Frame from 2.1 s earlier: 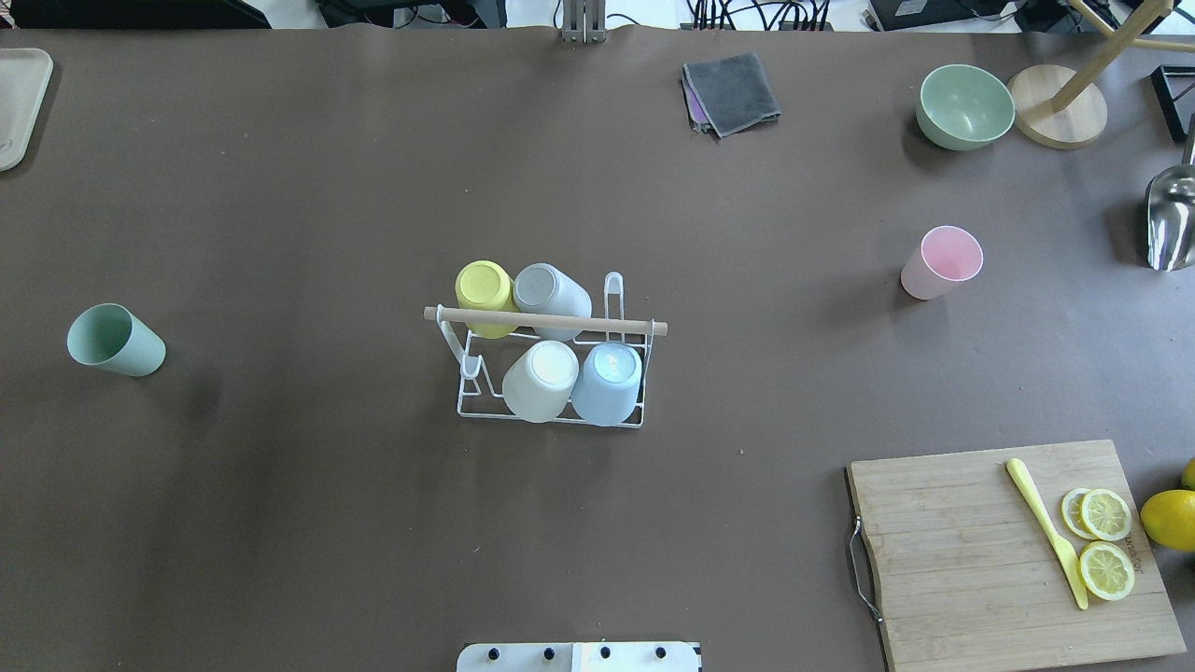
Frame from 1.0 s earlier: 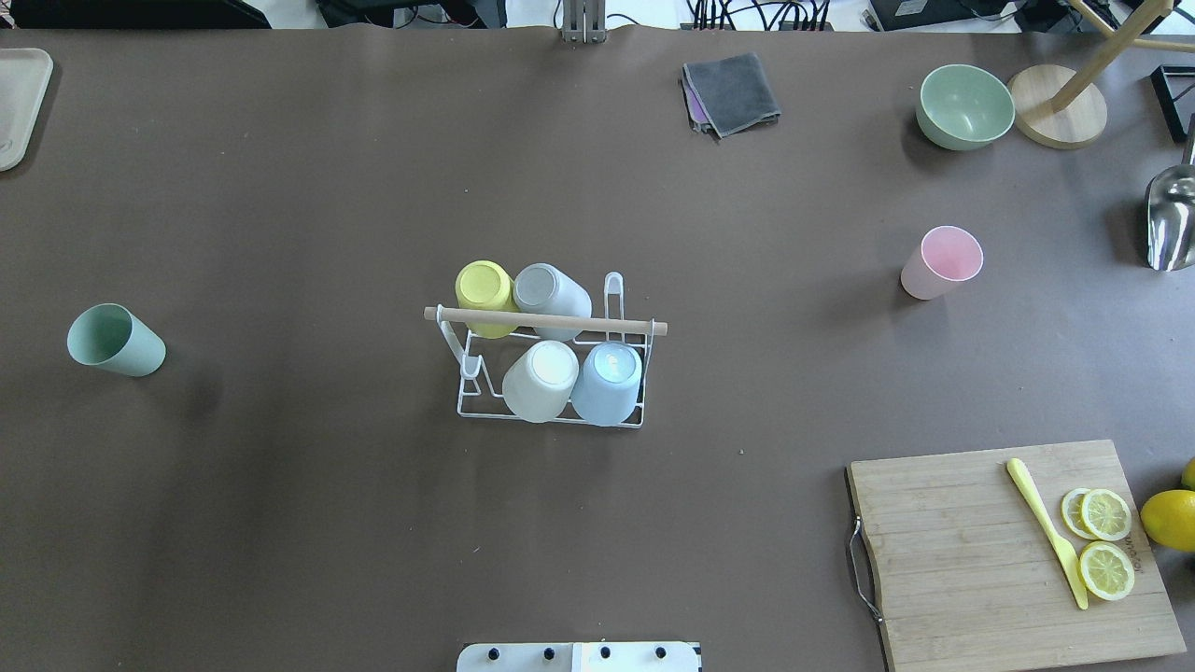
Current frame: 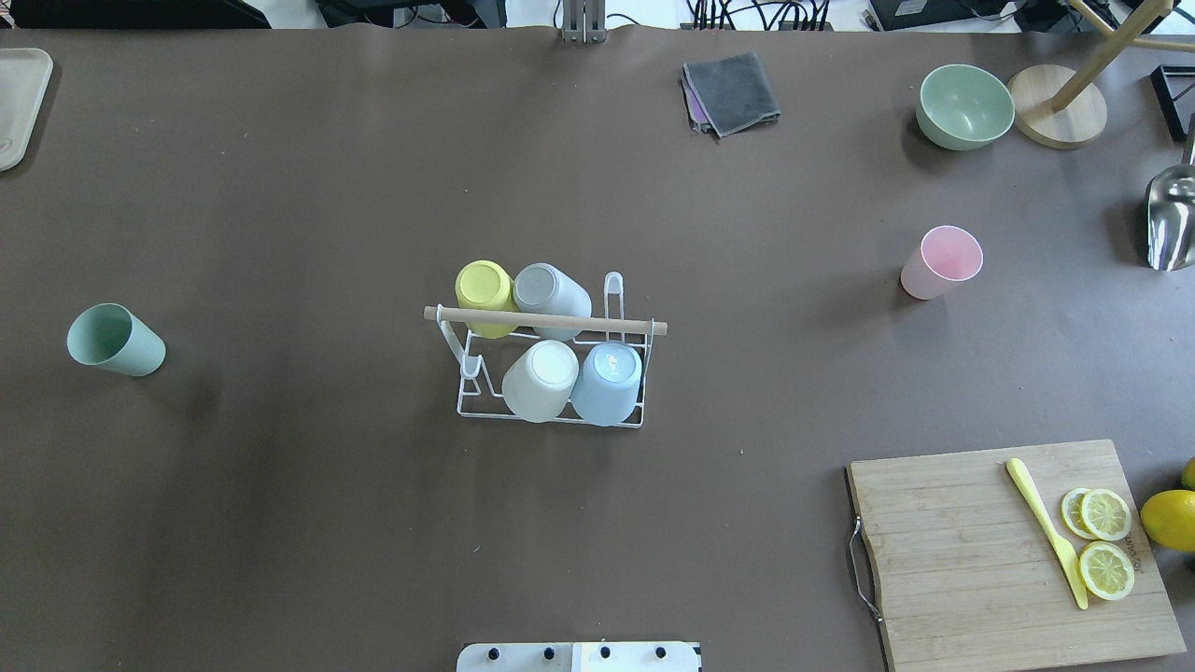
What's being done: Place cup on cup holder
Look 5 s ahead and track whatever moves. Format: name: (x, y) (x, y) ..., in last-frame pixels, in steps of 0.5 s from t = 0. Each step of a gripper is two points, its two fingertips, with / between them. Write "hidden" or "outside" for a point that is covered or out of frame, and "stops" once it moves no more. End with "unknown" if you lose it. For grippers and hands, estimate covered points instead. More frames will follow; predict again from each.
robot's left gripper: outside outside outside outside outside outside outside outside/(40, 215) (41, 217)/(111, 233) (68, 261)/(136, 278) (79, 293)/(144, 311)
robot's right gripper: outside (1193, 193)/outside (1109, 203)/(1179, 183) (1044, 202)/(1107, 163) (986, 214)/(1025, 159) (928, 243)/(944, 180) (884, 263)/(884, 201) (903, 287)/(892, 229) (903, 301)/(887, 243) (911, 313)/(897, 253) (907, 322)/(893, 262)

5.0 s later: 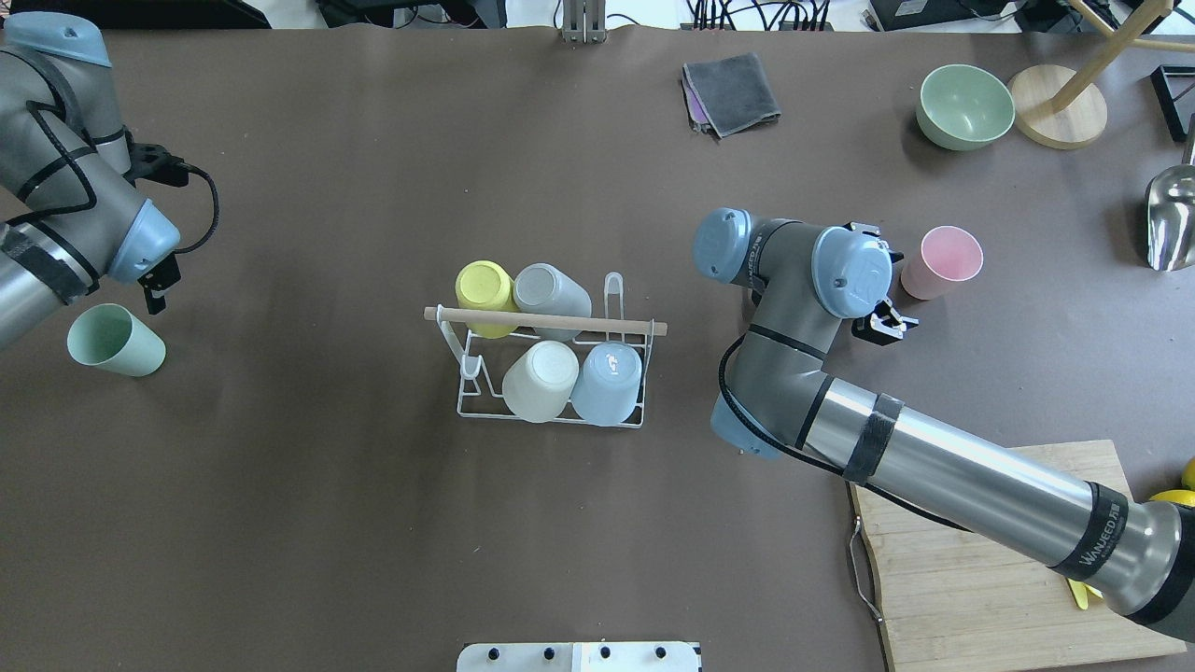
mint green cup: (116, 342) (116, 342) (116, 342) (116, 342) (116, 342) (116, 342) (116, 342) (116, 342) (114, 343) (92, 337) (64, 326)
robot's left gripper: (79, 293)/(144, 311) (88, 290)/(150, 309) (93, 301)/(155, 320) (94, 316)/(154, 336) (98, 326)/(158, 346) (97, 335)/(158, 356) (92, 338)/(151, 360) (92, 340)/(148, 361) (99, 346)/(141, 362) (70, 337)/(110, 356) (33, 303)/(75, 324)
robot's right gripper: (907, 322)/(893, 262) (910, 319)/(896, 259) (912, 312)/(897, 252) (909, 293)/(896, 234) (913, 288)/(900, 228) (919, 289)/(906, 230) (926, 291)/(914, 232) (931, 294)/(919, 235) (935, 295)/(923, 237) (942, 297)/(930, 238) (946, 298)/(933, 239)

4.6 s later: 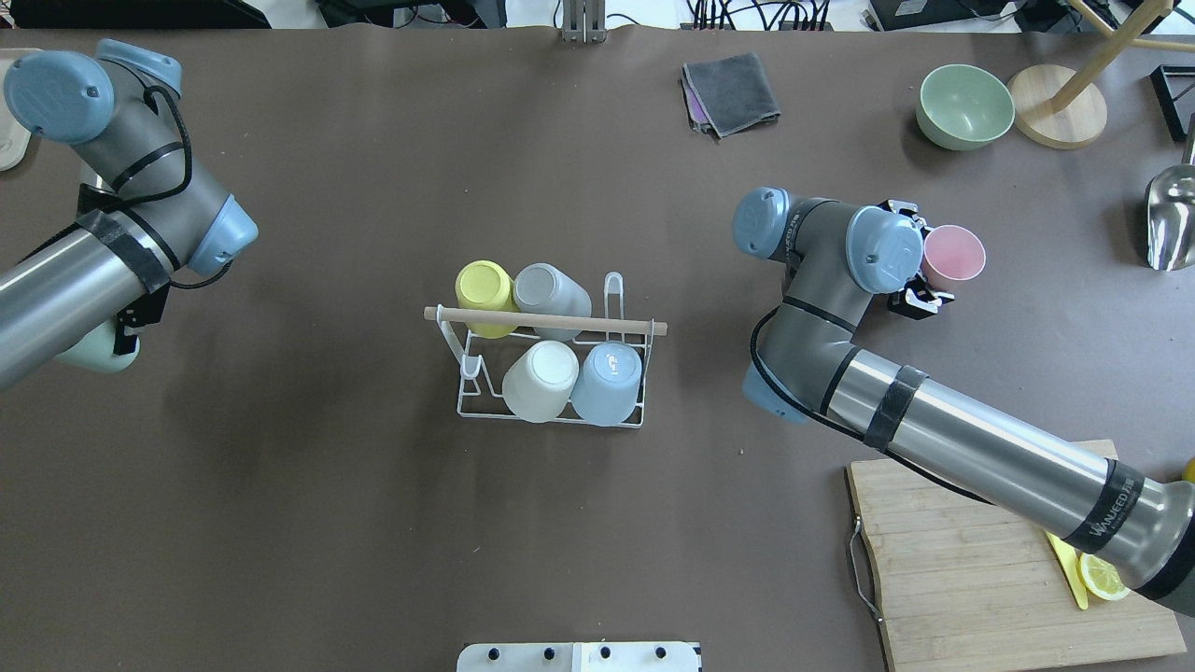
mint green cup: (88, 336) (60, 324) (32, 313) (3, 301) (42, 274) (111, 226) (154, 190) (183, 190) (229, 203) (307, 272) (375, 342)
pink cup: (945, 259) (949, 256) (953, 253) (958, 250) (999, 225) hidden (978, 198) (958, 201) (924, 205) (875, 200) (835, 198)
robot's left gripper: (65, 333)/(106, 352) (22, 300)/(64, 321) outside outside (3, 258)/(43, 296) (109, 195)/(150, 225) (140, 160)/(173, 191) (156, 138)/(186, 178) (247, 190)/(277, 233) (312, 211)/(351, 252) (358, 308)/(407, 348)
robot's right gripper: (944, 297)/(931, 238) (946, 299)/(934, 240) (947, 298)/(935, 241) (954, 284)/(945, 239) (984, 260)/(980, 213) (1004, 247)/(1011, 198) (979, 240)/(992, 194) (921, 239)/(930, 194) (890, 233)/(898, 188) (855, 232)/(864, 188) (815, 228)/(820, 183)

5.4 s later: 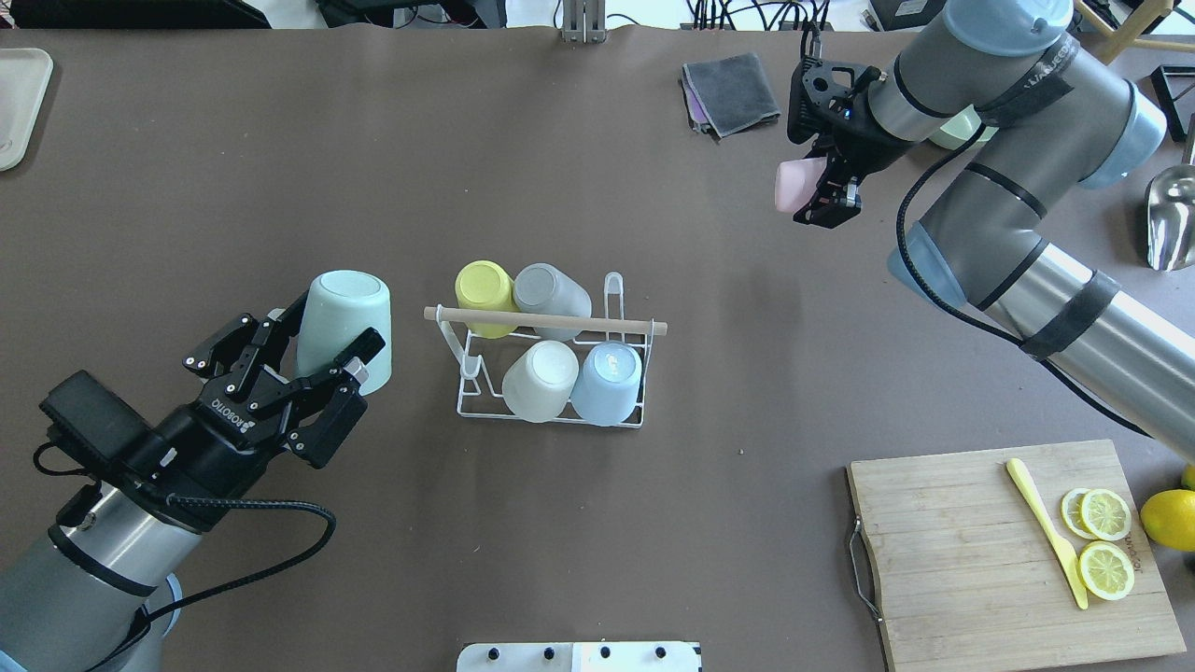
mint green cup: (345, 332) (382, 327) (410, 325) (426, 326) (434, 329) (444, 333) (450, 329) (452, 329) (459, 330) stops
pink cup: (816, 187) (814, 156) (794, 143) (750, 144) (712, 144) (659, 161) (639, 201) (606, 232) (598, 256) (601, 267) (603, 268)
robot's left gripper: (322, 301)/(377, 337) (356, 298)/(412, 331) (385, 298)/(441, 330) (403, 299)/(460, 329) (414, 307)/(469, 336) (421, 309)/(476, 338) (428, 303)/(484, 333) (428, 303)/(484, 333) (439, 305)/(494, 335) stops
robot's right gripper: (796, 218)/(799, 172) (791, 190)/(796, 140) (776, 172)/(785, 117) (705, 183)/(721, 128) (655, 154)/(677, 102) (619, 191)/(639, 137) (600, 230)/(617, 175) (568, 257)/(583, 204) (563, 291)/(576, 239) stops

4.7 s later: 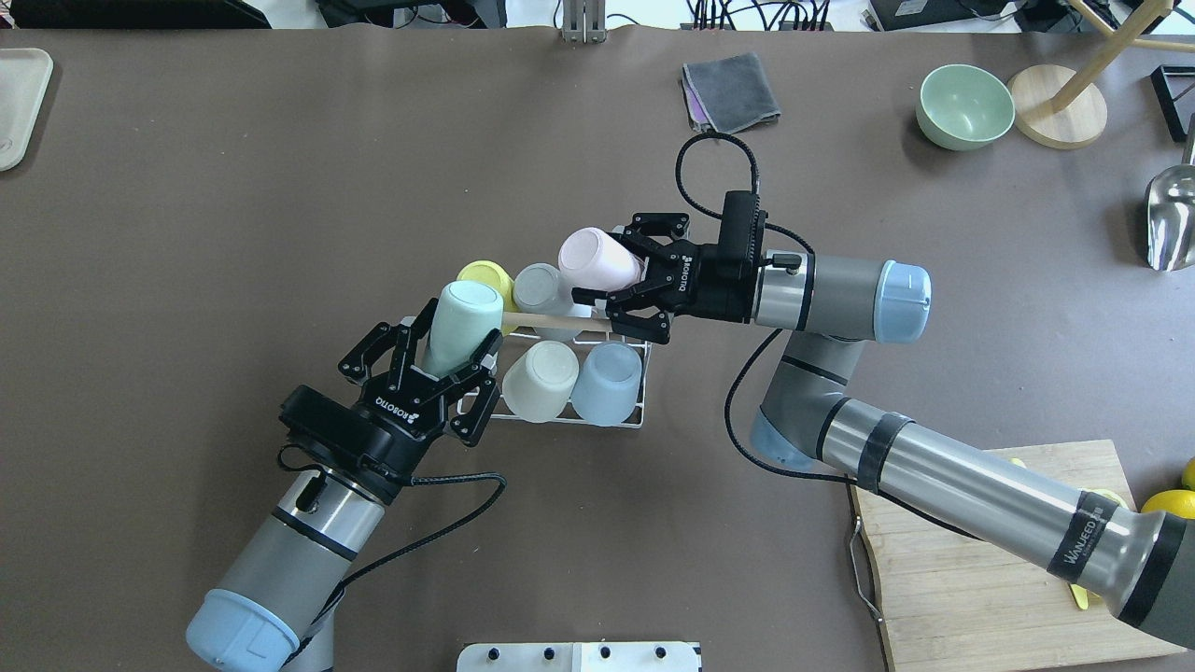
mint green cup: (461, 332) (461, 334) (461, 337) (472, 373) stops
pink cup: (603, 265) (603, 270) (609, 295) (612, 302) stops
robot's left gripper: (440, 306)/(495, 334) (439, 309)/(494, 337) (439, 313)/(494, 341) (428, 313)/(498, 349) (420, 300)/(496, 338) (398, 197)/(479, 246) (365, 105)/(433, 164) (208, 49)/(282, 93) (61, 114)/(147, 141) outside/(25, 188) outside
robot's right gripper: (570, 292)/(583, 240) (569, 296)/(582, 244) (574, 316)/(588, 253) (580, 317)/(595, 249) (603, 266)/(617, 200) (639, 192)/(657, 140) (679, 142)/(713, 112) (806, 115)/(861, 110) (1024, 166)/(1092, 179) outside outside

